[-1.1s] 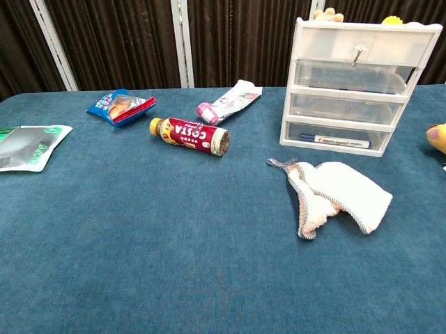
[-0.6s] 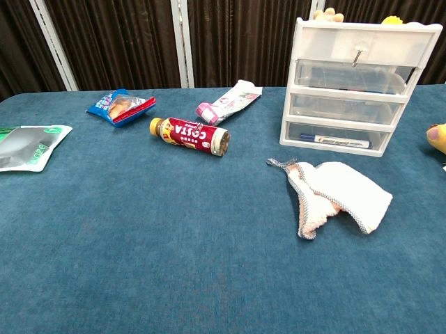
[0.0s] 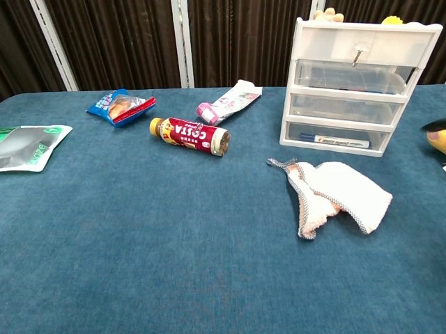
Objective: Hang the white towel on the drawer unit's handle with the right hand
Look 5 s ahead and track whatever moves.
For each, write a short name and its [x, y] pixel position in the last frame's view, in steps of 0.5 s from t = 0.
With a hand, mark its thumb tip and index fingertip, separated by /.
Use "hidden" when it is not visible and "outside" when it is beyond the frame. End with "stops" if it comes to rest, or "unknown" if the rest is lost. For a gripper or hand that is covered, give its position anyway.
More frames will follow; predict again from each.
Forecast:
white towel with checkered trim: [337, 194] [337, 194] [337, 194] [336, 197] [336, 189] [358, 111] [393, 75] [406, 66] [415, 74] [424, 74] [423, 79]
right robot hand: [445, 202]/[421, 129] [356, 223]/[339, 150] [332, 232]/[321, 168] [325, 209]/[320, 189] [324, 179]/[323, 163] [373, 109]/[366, 78] [409, 70]/[412, 41] [423, 58]/[428, 33] [427, 68]/[432, 43] outside outside

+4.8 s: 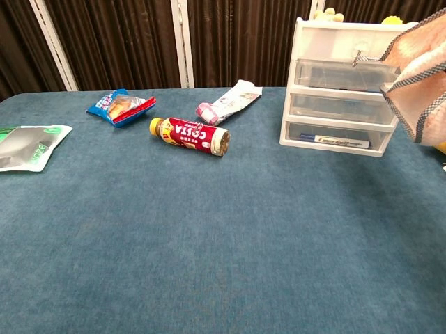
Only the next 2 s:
white towel with checkered trim: [424, 77] [422, 83] [404, 110] [343, 159] [343, 159]
right robot hand: outside [440, 79]/[443, 56] [422, 108]/[433, 73] [373, 161]/[403, 89] outside

